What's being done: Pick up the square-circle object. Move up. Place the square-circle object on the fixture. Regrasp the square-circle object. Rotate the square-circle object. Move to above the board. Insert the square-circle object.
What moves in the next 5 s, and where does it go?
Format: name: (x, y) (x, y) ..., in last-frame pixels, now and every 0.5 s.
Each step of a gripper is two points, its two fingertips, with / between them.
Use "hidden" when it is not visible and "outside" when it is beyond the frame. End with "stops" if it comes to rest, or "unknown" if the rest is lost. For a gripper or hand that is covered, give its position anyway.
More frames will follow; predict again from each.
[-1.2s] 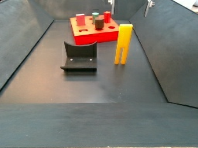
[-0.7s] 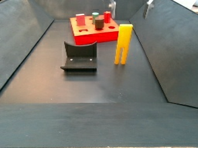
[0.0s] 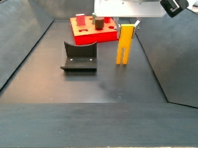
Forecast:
yellow two-pronged square-circle peg: (125, 43) (124, 33) (123, 20) (122, 12) (121, 6) (119, 2) hidden hidden (107, 2) (103, 4) (102, 4)
gripper: (118, 37)/(132, 37) (118, 27)/(130, 27) (117, 8)/(131, 8) outside outside outside outside outside outside outside outside

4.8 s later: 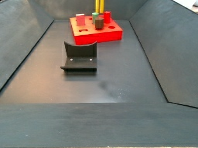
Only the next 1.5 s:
yellow two-pronged square-circle peg: (100, 4) (105, 5) (103, 5) (102, 6)

